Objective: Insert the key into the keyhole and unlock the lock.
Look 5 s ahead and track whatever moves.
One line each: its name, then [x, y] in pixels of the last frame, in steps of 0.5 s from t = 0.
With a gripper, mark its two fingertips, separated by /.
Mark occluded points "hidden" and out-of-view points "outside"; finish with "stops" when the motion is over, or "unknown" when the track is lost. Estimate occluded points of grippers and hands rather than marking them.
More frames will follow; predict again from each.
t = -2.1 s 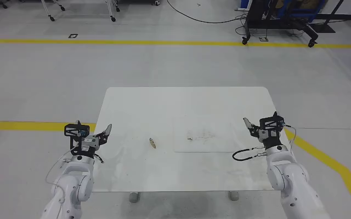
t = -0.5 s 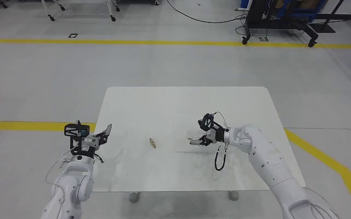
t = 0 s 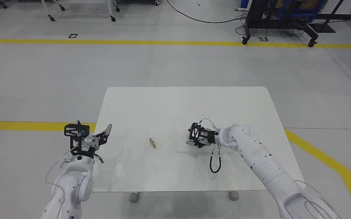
small metal key: [190, 139] [190, 139] [191, 137] [192, 134] [192, 132] [192, 132] [192, 132] [192, 132] [193, 129] [194, 123] [195, 119]
robot's left gripper: [79, 121]/[115, 126] [79, 121]/[115, 126] [79, 121]/[115, 126] [82, 119]/[118, 124] [143, 104]/[169, 121] [166, 106]/[187, 126] [168, 110]/[187, 131] [156, 97]/[178, 117] [138, 99]/[163, 121] [136, 103]/[159, 115] [153, 108]/[170, 120]
robot's right gripper: [187, 145]/[190, 130] [187, 138]/[187, 138] [189, 130]/[189, 130] [191, 129]/[191, 129] [191, 129]/[191, 129] [190, 129]/[191, 129] [190, 129]/[191, 129] [190, 129]/[191, 129] [190, 129]/[191, 129] [196, 115]/[197, 115] [196, 115]/[196, 115]

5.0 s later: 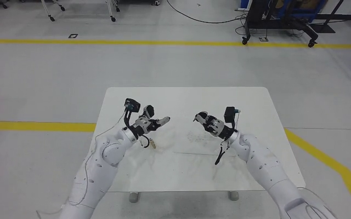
small metal key: [195, 119] [175, 124] [175, 124] [175, 123] [174, 122] [174, 121] [173, 119] [172, 118] [171, 118] [177, 112] [186, 106]
robot's left gripper: [153, 108]/[170, 120] [160, 109]/[155, 110] [169, 115]/[169, 119] [173, 119]/[174, 122] [174, 121]/[174, 121] [175, 122]/[175, 122] [173, 119]/[173, 119] [170, 116]/[170, 116] [171, 117]/[171, 117] [161, 111]/[160, 112] [148, 112]/[165, 126]
robot's right gripper: [196, 115]/[196, 115] [177, 118]/[177, 118] [174, 117]/[174, 117] [173, 117]/[173, 117] [175, 116]/[175, 116] [176, 115]/[176, 115] [176, 115]/[176, 115] [173, 118]/[173, 118] [171, 121]/[171, 121] [183, 112]/[183, 112] [189, 109]/[189, 109]

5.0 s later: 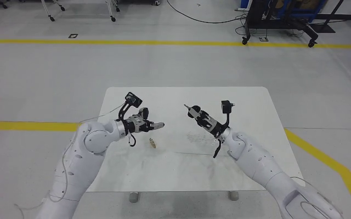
robot's left gripper: [148, 112]/[165, 126] [145, 109]/[162, 124] [139, 129]/[161, 146] [134, 140]/[160, 148] [134, 139]/[162, 139] [146, 141]/[161, 142] [152, 142]/[156, 143] [155, 143]/[155, 143] [153, 144]/[154, 144] [149, 144]/[155, 146] [153, 143]/[153, 143]

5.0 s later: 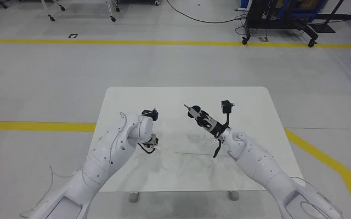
small metal key: [186, 106] [186, 107] [183, 106] [176, 106] [169, 114] [169, 116] [174, 115] [172, 116] [166, 120] [166, 118] [165, 117]
brass padlock: [152, 144] [161, 133] [165, 126] [169, 128] [168, 127] [164, 126] [163, 118] [161, 113] [160, 109] stops
robot's left gripper: [153, 143]/[153, 143] [161, 128]/[161, 128] [166, 122]/[166, 122] [169, 127]/[169, 127] [169, 124]/[169, 124] [169, 123]/[169, 123] [165, 110]/[165, 110] [164, 106]/[164, 106] stops
robot's right gripper: [189, 109]/[189, 109] [189, 109]/[189, 109] [182, 109]/[182, 109] [178, 109]/[178, 109] [169, 118]/[169, 118] [171, 119]/[171, 119] [178, 116]/[178, 116] [168, 124]/[168, 124] [168, 122]/[168, 122] [168, 118]/[168, 118] [166, 118]/[166, 118]

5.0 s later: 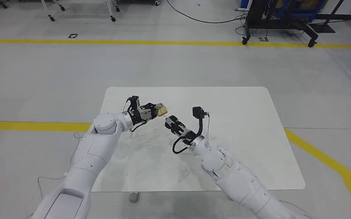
brass padlock: [161, 109] [162, 110] [163, 110] [165, 111] [165, 111] [164, 114] [164, 116] [164, 114] [163, 108] stops
robot's left gripper: [165, 105]/[165, 105] [165, 106]/[165, 105] [166, 106]/[166, 106] [168, 108]/[168, 107] [166, 106]/[166, 106] [169, 112]/[169, 112] [171, 114]/[171, 114] [171, 113]/[170, 113] [166, 105]/[166, 104] stops
robot's right gripper: [166, 118]/[166, 118] [165, 118]/[165, 118] [166, 117]/[166, 117] [168, 115]/[168, 115] [168, 111]/[175, 116] [177, 111]/[179, 112] [169, 113]/[168, 113] [166, 115]/[166, 115] [170, 112]/[172, 112] [167, 120]/[183, 113] [167, 119]/[181, 116]

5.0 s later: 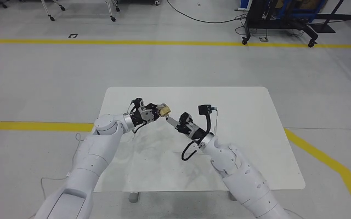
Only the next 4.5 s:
small metal key: [167, 116] [167, 115] [167, 115] [167, 117] [168, 118] [169, 119] [170, 120] [171, 120] [173, 119] [174, 118]
robot's right gripper: [167, 119]/[181, 116] [166, 115]/[176, 121] [166, 112]/[173, 118] [155, 130]/[181, 108] [161, 135]/[179, 108] [167, 130]/[168, 123] [170, 126]/[170, 121] [172, 119]/[172, 118] stops

